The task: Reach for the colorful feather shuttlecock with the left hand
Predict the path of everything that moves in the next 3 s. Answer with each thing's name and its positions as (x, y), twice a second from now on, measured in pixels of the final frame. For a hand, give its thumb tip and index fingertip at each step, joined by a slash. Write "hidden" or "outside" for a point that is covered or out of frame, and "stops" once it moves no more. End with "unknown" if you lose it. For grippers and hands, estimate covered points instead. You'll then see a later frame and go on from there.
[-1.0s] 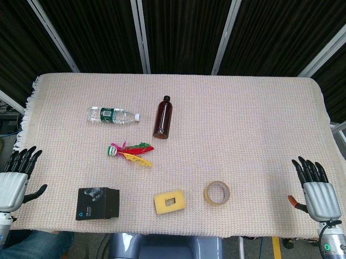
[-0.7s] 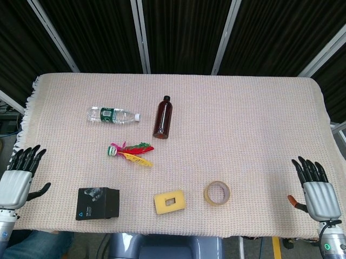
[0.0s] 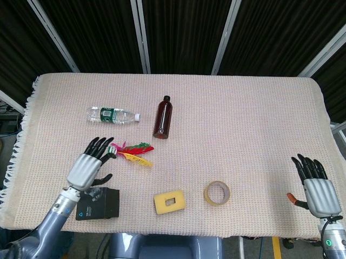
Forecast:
colorful feather shuttlecock: (129, 153) (129, 153) (129, 153) (129, 153) (124, 152) (99, 150) (81, 145)
left hand: (111, 175)/(115, 157) (131, 161)/(134, 146) (142, 159)/(145, 146) (147, 156)/(149, 147) (138, 152)/(137, 145) (100, 154)/(98, 150) (76, 165)/(75, 156)
right hand: (288, 194)/(292, 158) (294, 190)/(302, 154) (295, 189)/(302, 153) (296, 189)/(303, 153) (294, 189)/(301, 153) (293, 191)/(298, 155) (290, 191)/(295, 156)

